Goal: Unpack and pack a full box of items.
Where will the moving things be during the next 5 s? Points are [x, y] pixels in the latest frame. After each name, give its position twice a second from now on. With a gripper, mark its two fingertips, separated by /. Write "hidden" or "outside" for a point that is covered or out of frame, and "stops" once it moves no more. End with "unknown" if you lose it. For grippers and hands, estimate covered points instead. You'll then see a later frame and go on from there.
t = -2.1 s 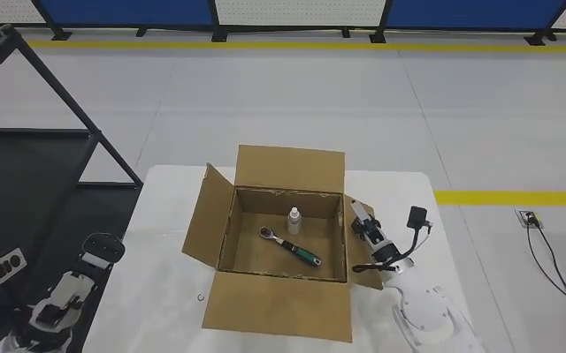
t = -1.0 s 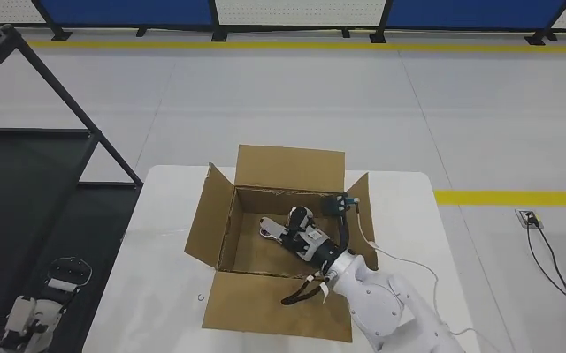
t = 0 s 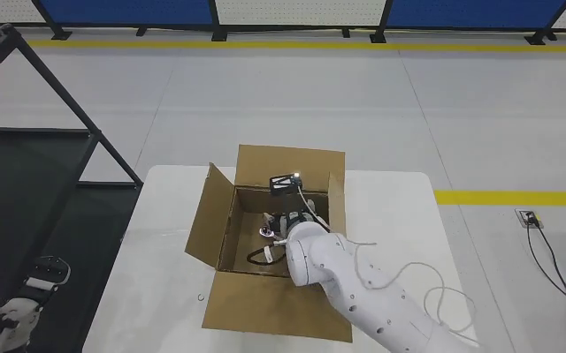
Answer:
small white bottle: [294, 221] [294, 221] [294, 221] [294, 221] [294, 221] hidden hidden [294, 221] [292, 217] [295, 214] [331, 214]
robot's left gripper: [57, 257]/outside [73, 256]/[3, 294] [82, 254]/[17, 290] [85, 250]/[25, 285] [83, 250]/[22, 284] [72, 252]/[4, 286] [57, 255]/outside [59, 255]/outside [60, 256]/outside [74, 252]/[6, 285] [81, 250]/[20, 279]
robot's right gripper: [261, 216]/[313, 206] [287, 215]/[346, 214] [339, 211]/[387, 227] [340, 217]/[381, 234] [329, 209]/[375, 217] [273, 220]/[332, 197] [264, 224]/[313, 205] [272, 223]/[314, 212] [283, 212]/[294, 210] [293, 212]/[306, 209] [297, 212]/[310, 209]

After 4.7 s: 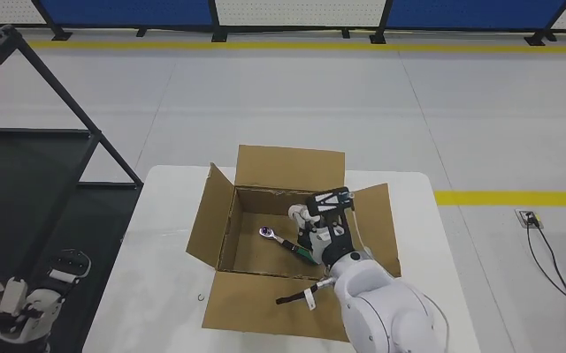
small white bottle: [298, 214] [353, 214] [409, 213] [433, 222] [437, 237] [436, 247] stops
robot's right gripper: [297, 212]/[310, 209] [307, 203]/[320, 201] [427, 187]/[439, 193] [436, 222]/[447, 227] [436, 228]/[448, 233] [433, 237]/[445, 242] [424, 237]/[446, 246] [422, 225]/[475, 249] [399, 200]/[462, 205] [286, 236]/[338, 203] [281, 235]/[329, 206]

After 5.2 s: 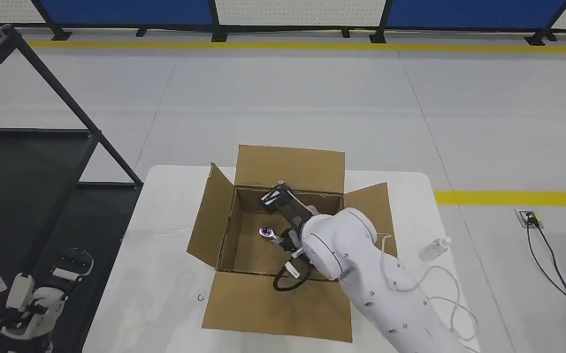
green-handled ratchet wrench: [290, 246] [290, 246] [290, 246] [290, 249] [289, 245] [285, 236] [294, 236] [323, 225] [357, 211] [413, 218] [428, 258]
robot's right gripper: [272, 244]/[316, 211] [269, 253]/[301, 218] [276, 251]/[297, 231] [279, 252]/[292, 239] [283, 243]/[285, 241] [278, 228]/[280, 226] [293, 241]/[295, 239] [292, 233]/[294, 230] [321, 204]/[324, 202] [416, 212]/[419, 211] [419, 255]/[422, 255]

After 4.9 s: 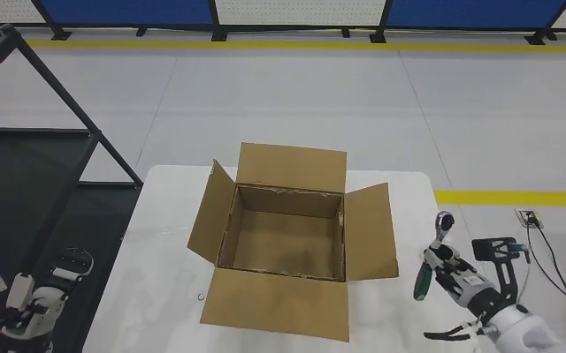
green-handled ratchet wrench: [432, 256] [409, 268] [403, 275] [401, 278] stops
robot's left gripper: [81, 250]/[20, 279] [81, 250]/[20, 279] [81, 250]/[20, 279] [81, 250]/[20, 279] [81, 250]/[20, 279] [81, 250]/[20, 279] [81, 250]/[20, 279] [81, 245]/[21, 273] [85, 242]/[28, 268] [85, 243]/[28, 269] [80, 243]/[24, 270]
robot's right gripper: [427, 250]/[430, 250] [401, 263]/[404, 263] [399, 270]/[402, 270] [397, 271]/[399, 271] [389, 273]/[405, 273] [408, 250]/[432, 251] [403, 257]/[450, 240] [425, 251]/[447, 250] [405, 253]/[405, 253] [369, 239]/[369, 240] [351, 228]/[351, 229]

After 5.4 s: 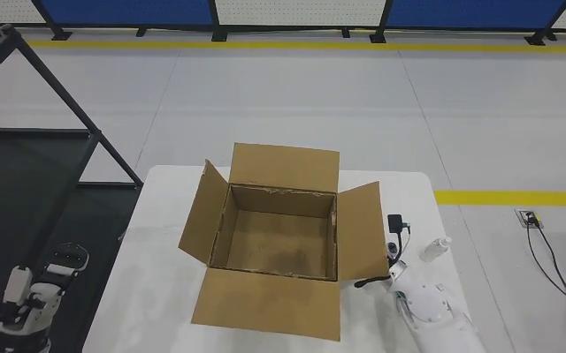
green-handled ratchet wrench: [399, 279] [399, 279] [399, 279] [399, 279] [399, 279] [399, 279] [399, 279] [399, 279] [400, 277] [403, 273] [407, 261]
robot's left gripper: [75, 245]/[17, 272] [74, 242]/[15, 268] [89, 237]/[33, 261] [86, 241]/[30, 266] [77, 244]/[17, 270] [80, 245]/[20, 271] [70, 248]/[7, 275] [66, 248]/[2, 275] stops
robot's right gripper: [338, 227]/[338, 227] [347, 220]/[347, 220] [414, 231]/[415, 231] [438, 243]/[451, 244] [406, 264]/[452, 265] [400, 279]/[451, 278] [386, 282]/[439, 276] [389, 275]/[415, 272] [389, 273]/[410, 271] [392, 274]/[402, 274] [405, 255]/[408, 255]

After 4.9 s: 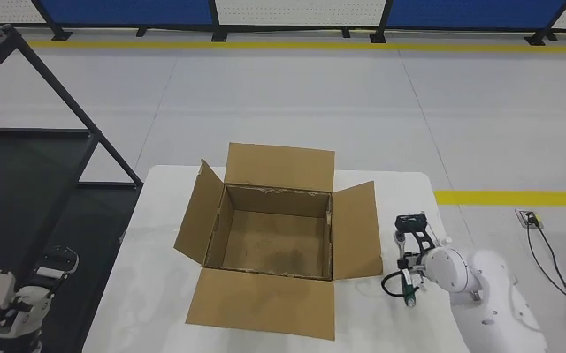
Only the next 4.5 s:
green-handled ratchet wrench: [405, 269] [413, 229] [296, 231] hidden hidden [277, 238] [277, 242] stops
robot's left gripper: [65, 247]/outside [57, 251]/outside [30, 259]/outside [17, 261]/outside [18, 258]/outside [20, 258]/outside [18, 260]/outside [22, 258]/outside [36, 254]/outside [41, 254]/outside
robot's right gripper: [401, 262]/[404, 261] [408, 221]/[412, 220] [303, 228]/[305, 225] [266, 226]/[267, 223] [267, 227]/[268, 224] [265, 232]/[266, 229] [267, 244]/[272, 232] [257, 241]/[273, 204] [246, 232]/[268, 189] [275, 224]/[316, 179]

